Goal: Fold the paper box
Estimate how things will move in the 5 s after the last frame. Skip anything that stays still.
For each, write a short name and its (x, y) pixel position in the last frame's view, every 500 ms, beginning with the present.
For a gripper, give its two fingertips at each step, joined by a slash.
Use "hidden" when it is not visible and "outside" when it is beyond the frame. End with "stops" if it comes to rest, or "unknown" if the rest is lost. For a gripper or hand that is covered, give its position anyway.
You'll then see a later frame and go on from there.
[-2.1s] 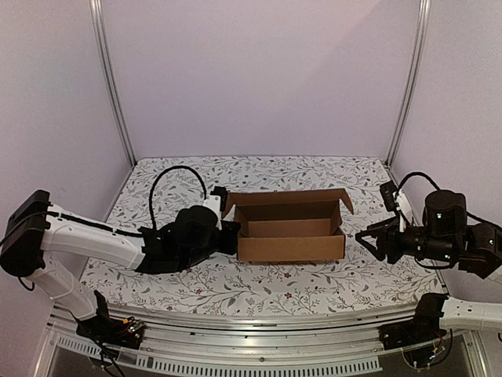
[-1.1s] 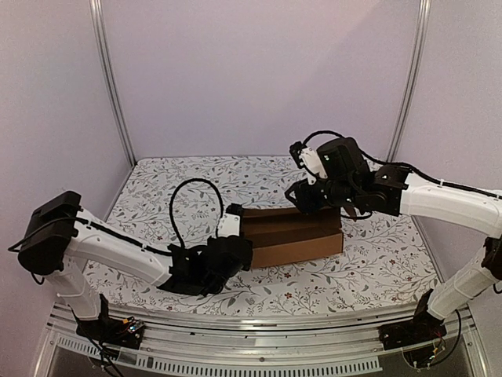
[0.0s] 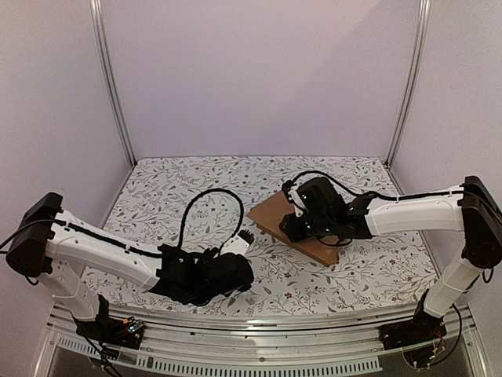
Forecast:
brown cardboard box: (300, 226) (300, 224) (300, 224) (299, 228) (303, 232) (304, 232) (304, 232) (303, 232) (292, 232) (276, 237) (270, 244)
robot's left gripper: (225, 256)/(238, 265) (229, 234)/(241, 242) (234, 205)/(246, 212) (236, 190)/(247, 194) (247, 191)/(258, 195) (262, 199)/(269, 200) (264, 212)/(270, 210) (263, 214)/(269, 213) (252, 219)/(258, 217) (231, 231)/(238, 229) (222, 235)/(230, 231)
robot's right gripper: (281, 226)/(289, 223) (288, 201)/(297, 198) (299, 215)/(299, 215) (298, 230)/(298, 230) (311, 228)/(327, 219) (342, 227)/(372, 222) (348, 237)/(372, 243) (342, 234)/(356, 243) (332, 232)/(340, 237) (317, 232)/(320, 234) (315, 235)/(315, 235)

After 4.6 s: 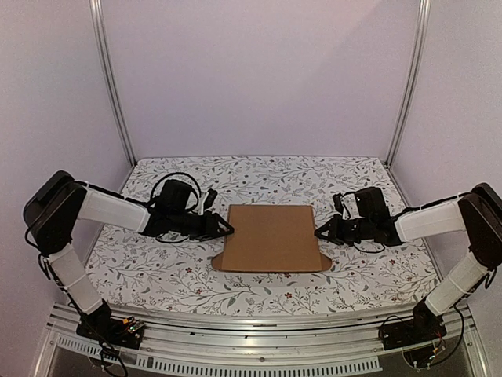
brown cardboard box: (271, 240) (270, 246) (273, 250) (275, 251) (276, 250) (279, 249) (279, 248) (280, 249) (278, 247) (275, 242) (262, 236)
robot's left gripper: (226, 233)/(234, 230) (221, 237)/(229, 233) (218, 246)/(233, 235) (225, 247)/(238, 233) (227, 247)/(239, 233) (230, 249)/(242, 234) (234, 250)/(246, 236) (240, 252)/(248, 240) (241, 251)/(247, 239) (236, 238)/(240, 226) (223, 227)/(223, 215)
robot's right gripper: (316, 234)/(317, 234) (315, 235)/(315, 235) (318, 238)/(318, 238) (319, 239)/(319, 239) (322, 240)/(322, 240) (326, 240)/(326, 240) (326, 240)/(326, 240) (327, 240)/(327, 240) (326, 241)/(332, 243) (337, 224)/(349, 224) (326, 215)/(337, 195)

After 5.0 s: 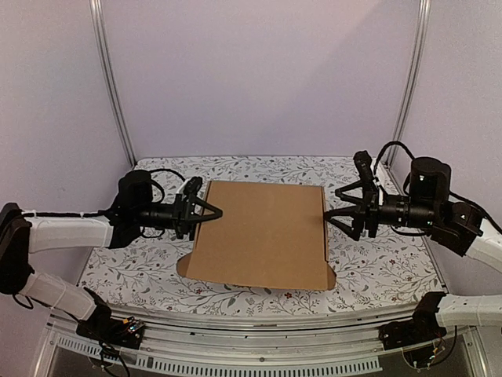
brown cardboard box: (261, 236) (246, 250) (240, 253) (237, 255) (235, 259) (233, 268) (232, 280) (231, 288) (231, 289) (234, 286) (248, 267)
robot's left gripper: (221, 226)/(221, 214) (206, 232)/(205, 221) (204, 234)/(203, 223) (202, 233)/(200, 223) (201, 235)/(199, 225) (200, 239)/(195, 231) (203, 250)/(196, 241) (204, 255)/(197, 247) (205, 254)/(197, 247) (207, 253)/(197, 244) (197, 222)/(194, 215)
robot's right gripper: (325, 215)/(336, 193) (333, 262)/(338, 210) (322, 271)/(316, 238) (304, 266)/(298, 239) (307, 269)/(300, 244) (316, 279)/(312, 254) (313, 294)/(304, 280) (299, 301)/(288, 293) (293, 304)/(285, 295) (293, 303)/(287, 294) (300, 288)/(300, 269)

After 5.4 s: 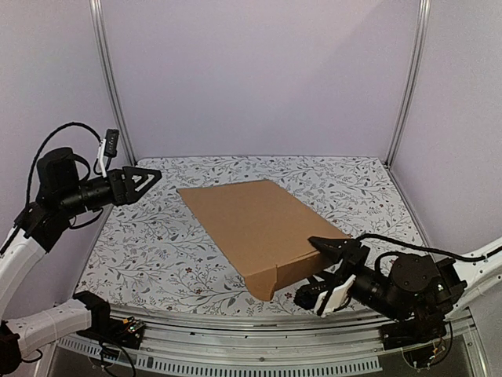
brown cardboard box: (262, 232) (265, 194) (246, 209) (246, 214) (246, 219) (246, 223) (246, 226) (245, 229) (243, 232) (243, 234) (251, 237)
robot's left gripper: (149, 176)/(161, 174) (154, 189)/(164, 189) (164, 198)/(172, 196) (167, 208)/(180, 204) (169, 189)/(184, 188) (177, 191)/(186, 192) (182, 193)/(186, 194) (184, 200)/(186, 200) (184, 202)/(184, 202) (188, 203)/(188, 203) (201, 206)/(201, 206)
robot's right gripper: (303, 265)/(310, 239) (296, 225)/(307, 201) (288, 236)/(293, 217) (290, 244)/(293, 226) (292, 248)/(293, 229) (293, 250)/(293, 231) (293, 252)/(294, 233) (293, 253)/(294, 234) (288, 256)/(290, 236) (283, 259)/(287, 239) (282, 260)/(289, 237)

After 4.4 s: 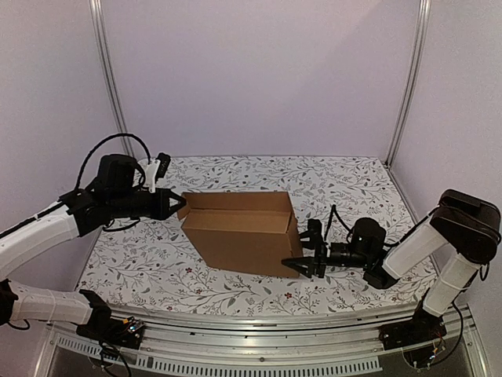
brown cardboard box: (242, 234) (250, 236) (257, 236) (262, 237) (266, 240) stops
robot's left gripper: (187, 204)/(187, 204) (201, 206)/(201, 206) (202, 207)/(202, 207) (206, 209)/(206, 209) (208, 213)/(208, 213) (210, 210)/(210, 210) (213, 207)/(213, 207) (213, 206)/(213, 206) (214, 208)/(214, 208) stops
robot's right gripper: (283, 259)/(287, 239) (282, 260)/(289, 238) (283, 255)/(291, 232) (288, 251)/(298, 227) (294, 253)/(302, 231) (293, 256)/(300, 237) stops

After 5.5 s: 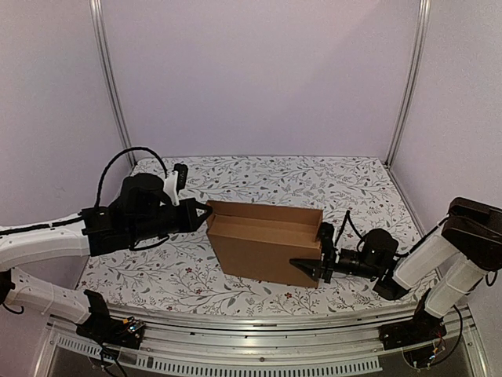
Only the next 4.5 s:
brown cardboard box: (266, 243) (271, 243) (276, 243) (287, 246) (292, 251) (292, 251) (292, 251) stops
robot's left gripper: (213, 215)/(213, 215) (218, 218)/(218, 218) (221, 220)/(221, 220) (232, 225)/(232, 225) (238, 223)/(238, 223) stops
robot's right gripper: (292, 258)/(298, 239) (292, 258)/(305, 229) (298, 248)/(314, 220) (315, 244)/(334, 219) (336, 233)/(359, 215) (350, 221)/(373, 213) (353, 229)/(374, 227) (350, 232)/(364, 230) (355, 234)/(364, 233) (352, 240)/(357, 240)

